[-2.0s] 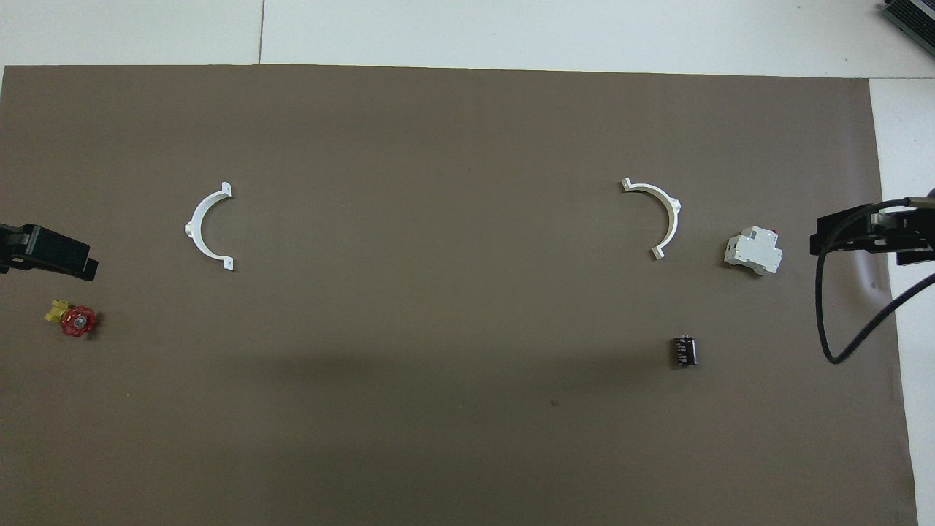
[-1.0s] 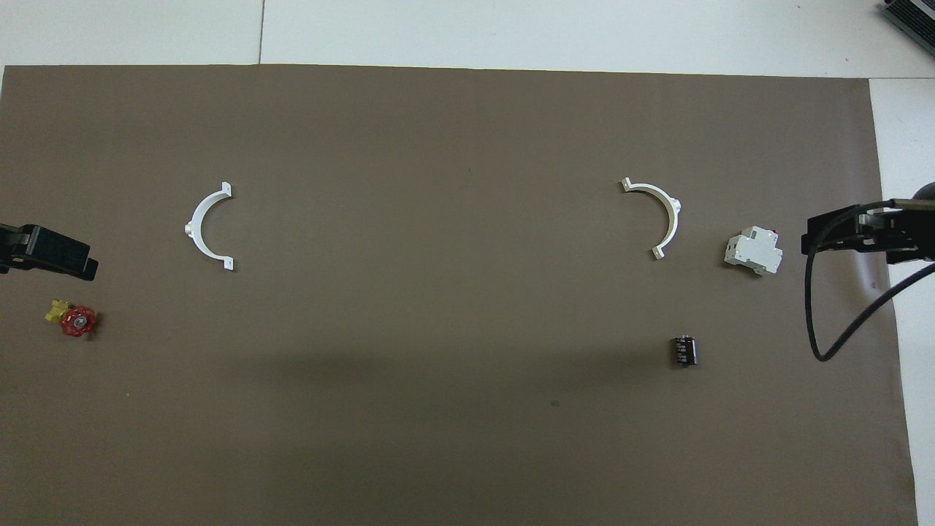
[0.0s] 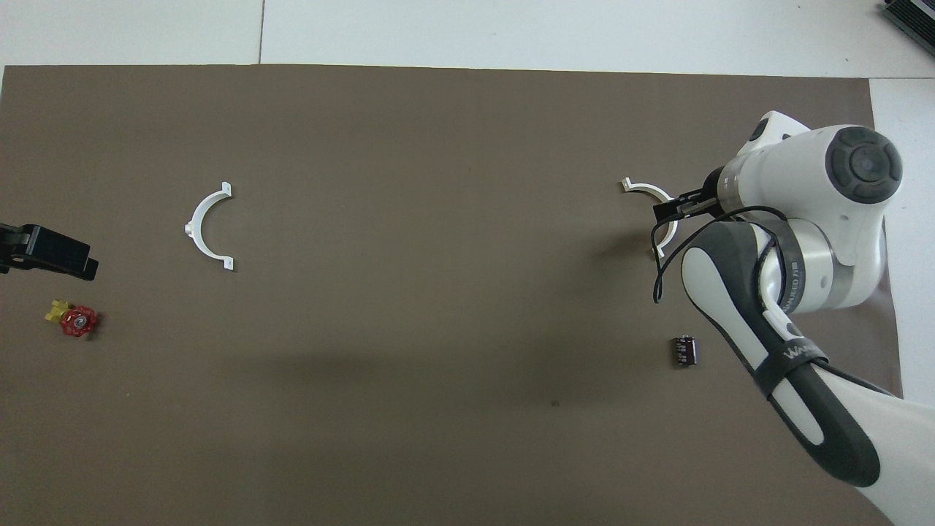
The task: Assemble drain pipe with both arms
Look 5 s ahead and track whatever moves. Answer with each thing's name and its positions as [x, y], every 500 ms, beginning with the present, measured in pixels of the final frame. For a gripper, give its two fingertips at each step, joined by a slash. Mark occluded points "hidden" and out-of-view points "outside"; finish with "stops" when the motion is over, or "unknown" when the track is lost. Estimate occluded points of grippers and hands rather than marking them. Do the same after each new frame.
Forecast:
white half-ring pipe clamp: [654, 218] [654, 218] [651, 219] [619, 213] [532, 237] [475, 266] [439, 275] stops
robot's left gripper: [85, 270]/[3, 264] [85, 270]/[3, 264] [85, 270]/[3, 264] [85, 270]/[3, 264] [85, 270]/[3, 264] [85, 270]/[3, 264] [85, 270]/[3, 264] [90, 272]/[8, 266] [101, 256]/[21, 252] [130, 235]/[57, 232] [152, 201]/[88, 201]
robot's right gripper: [716, 194]/[663, 211] [700, 199]/[660, 219] [674, 203]/[663, 208] [652, 200]/[641, 203] [540, 244]/[528, 244] [473, 271]/[461, 272] [460, 271]/[448, 272] [463, 272]/[452, 273] [463, 272]/[452, 273] [474, 268]/[427, 273] [562, 216]/[501, 212]

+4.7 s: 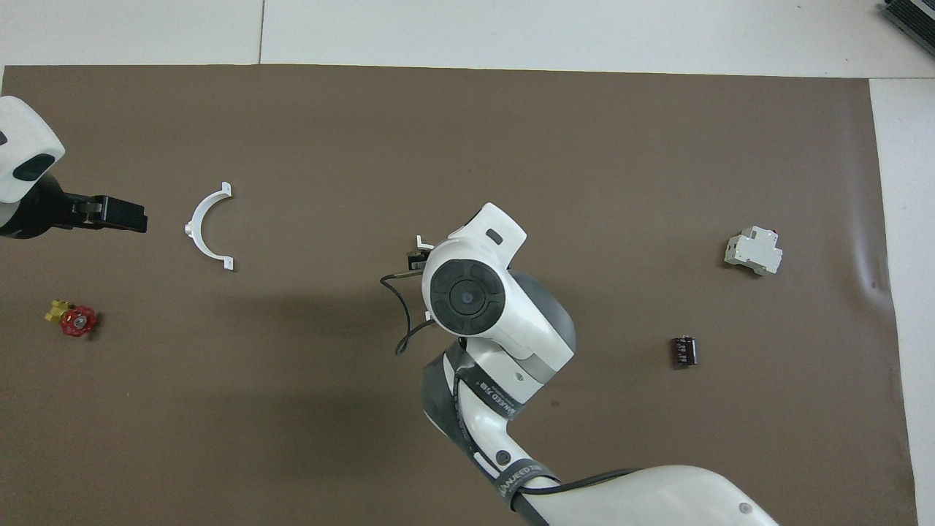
white half-ring pipe clamp: [209, 226] [209, 226] [209, 226] [209, 226] [213, 223] [245, 225] [328, 245] [386, 271] [399, 277] [405, 280] [406, 281]
robot's left gripper: [138, 220]/[69, 218] [165, 197]/[105, 197] [192, 200]/[138, 200] [211, 216]/[166, 217] [202, 219]/[188, 220] [212, 224]/[200, 224] [317, 239]/[306, 239] [376, 266]/[365, 265] [387, 272]/[376, 271] [394, 273]/[383, 272] [396, 274]/[382, 272]
robot's right gripper: [490, 248]/[435, 251] [620, 208]/[557, 200] [776, 212]/[706, 203] [908, 249]/[825, 241] [912, 258]/[828, 249] stops

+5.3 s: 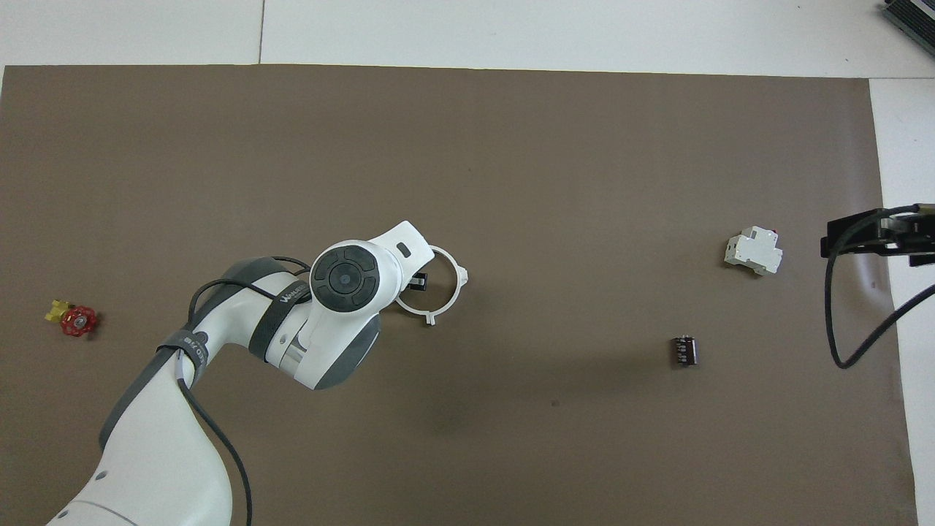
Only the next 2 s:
robot's left gripper: [406, 275]/[371, 272] [385, 266]/[331, 263] [283, 260]/[224, 256] [166, 244]/[98, 234] [108, 247]/[28, 233]

